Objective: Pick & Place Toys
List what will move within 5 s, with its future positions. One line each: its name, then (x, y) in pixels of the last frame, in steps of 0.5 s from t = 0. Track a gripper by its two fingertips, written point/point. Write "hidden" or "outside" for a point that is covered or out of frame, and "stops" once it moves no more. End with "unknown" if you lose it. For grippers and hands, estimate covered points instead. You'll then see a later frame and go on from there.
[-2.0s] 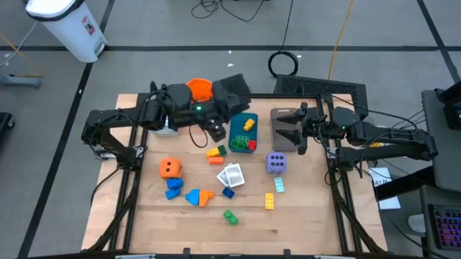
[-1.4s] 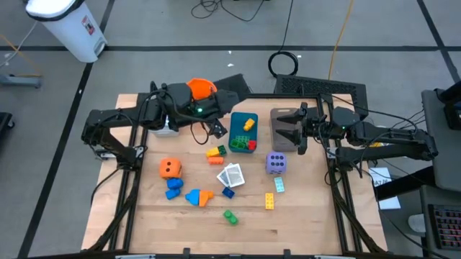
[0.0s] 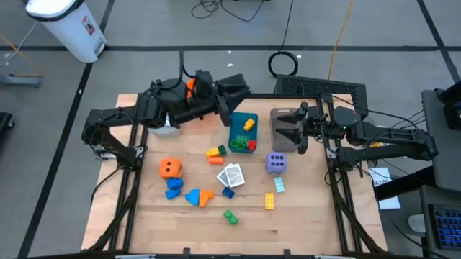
robot's left gripper: (245, 85)/(249, 90) (237, 111)/(241, 118) (203, 135)/(206, 141) (210, 147)/(214, 153) (226, 143)/(229, 148) (245, 143)/(247, 148) (239, 143)/(240, 149) (229, 133)/(231, 139) stops
robot's right gripper: (276, 128)/(277, 118) (275, 125)/(275, 115) (257, 146)/(256, 134) (259, 148)/(257, 135) (281, 168)/(278, 156) (284, 173)/(281, 162) (281, 173)/(278, 161) (282, 173)/(279, 155) (279, 175)/(277, 156) (277, 170)/(276, 152) (275, 169)/(274, 151)

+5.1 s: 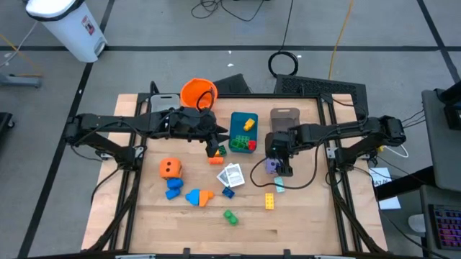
purple die: (275, 163) (275, 163) (276, 163) (276, 163) (277, 163) (276, 163) (267, 158) (280, 135) (282, 128) (283, 122) (283, 120)
robot's right gripper: (275, 169)/(274, 151) (276, 169)/(274, 151) (280, 170)/(279, 153) (276, 170)/(275, 152) (277, 172)/(276, 154) (277, 170)/(276, 155) (269, 164)/(268, 148) (282, 138)/(283, 121) (284, 125)/(284, 110) stops

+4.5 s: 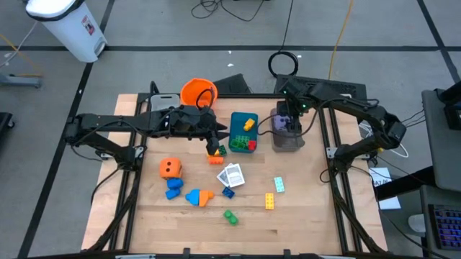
robot's left gripper: (227, 128)/(230, 134) (227, 127)/(230, 133) (227, 127)/(230, 132) (227, 127)/(230, 132) (227, 127)/(230, 132) (227, 127)/(230, 132) (227, 127)/(230, 132) (230, 127)/(232, 132) (231, 153)/(232, 159) (224, 166)/(226, 173) (200, 191)/(204, 197)
robot's right gripper: (285, 126)/(285, 111) (283, 125)/(283, 110) (283, 124)/(283, 110) (283, 123)/(284, 109) (284, 123)/(283, 109) (282, 123)/(283, 108) (281, 121)/(282, 105) (274, 111)/(278, 92) (265, 117)/(273, 102) (262, 159)/(265, 138) (266, 197)/(271, 176)

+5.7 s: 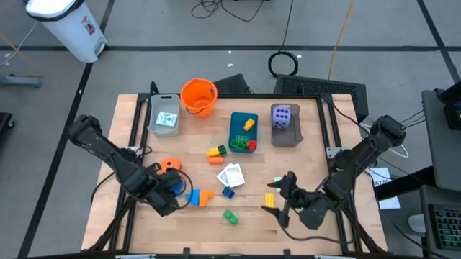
large blue block: (174, 183) hidden hidden hidden (174, 184) hidden hidden hidden hidden (212, 175) (223, 176)
robot's left gripper: (168, 184)/(172, 191) (165, 178)/(170, 187) (167, 175)/(172, 187) (169, 176)/(174, 189) (165, 166)/(171, 178) (168, 171)/(174, 183) (167, 172)/(172, 184) (168, 174)/(171, 186) (177, 179)/(179, 186) (205, 171)/(207, 178) (222, 170)/(223, 179)
robot's right gripper: (262, 206)/(267, 186) (253, 192)/(261, 173) (252, 191)/(259, 172) (252, 191)/(259, 172) (252, 191)/(259, 172) (252, 191)/(259, 172) (252, 191)/(259, 172) (252, 191)/(259, 172) (252, 191)/(259, 172) (240, 186)/(243, 164) (235, 180)/(235, 159)

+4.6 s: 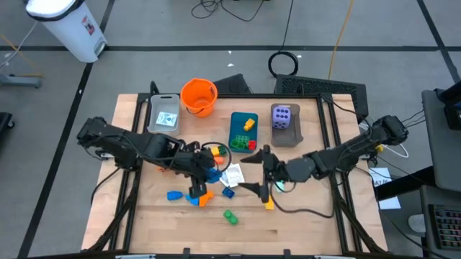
large blue block: (212, 175) (226, 174) (236, 169) (236, 164) (237, 140) (238, 116) (237, 119) (239, 121) stops
robot's left gripper: (210, 171)/(211, 179) (224, 169)/(225, 177) (232, 165)/(233, 174) (232, 164)/(233, 174) (230, 144)/(230, 155) (221, 113)/(220, 125) (223, 120)/(221, 133) (221, 132)/(217, 145) (221, 133)/(217, 146) (225, 141)/(221, 154) (217, 164)/(213, 177)
robot's right gripper: (238, 182)/(240, 161) (235, 180)/(235, 159) (233, 179)/(234, 161) (234, 174)/(234, 165) (234, 165)/(234, 158) (238, 121)/(241, 115) (236, 125)/(239, 120) (238, 124)/(241, 120) (240, 121)/(244, 118) (236, 118)/(241, 112) (234, 107)/(238, 100)

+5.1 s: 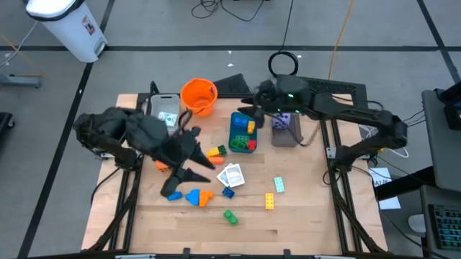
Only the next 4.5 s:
small blue block: (174, 195) (174, 195) hidden hidden hidden hidden hidden hidden (201, 160) (236, 136)
robot's left gripper: (215, 170)/(211, 182) (221, 191)/(221, 202) (184, 187)/(188, 195) (161, 193)/(165, 202) (165, 188)/(168, 203) (167, 186)/(170, 200) (172, 189)/(174, 197) (176, 186)/(180, 193) (204, 155)/(207, 160) (239, 130)/(241, 136)
robot's right gripper: (238, 110)/(241, 102) (254, 158)/(255, 149) (266, 185)/(261, 177) (274, 183)/(268, 174) (269, 174)/(266, 164) (266, 167)/(264, 158) (265, 161)/(263, 153) (265, 161)/(263, 152) (266, 155)/(264, 146) (253, 158)/(250, 149)

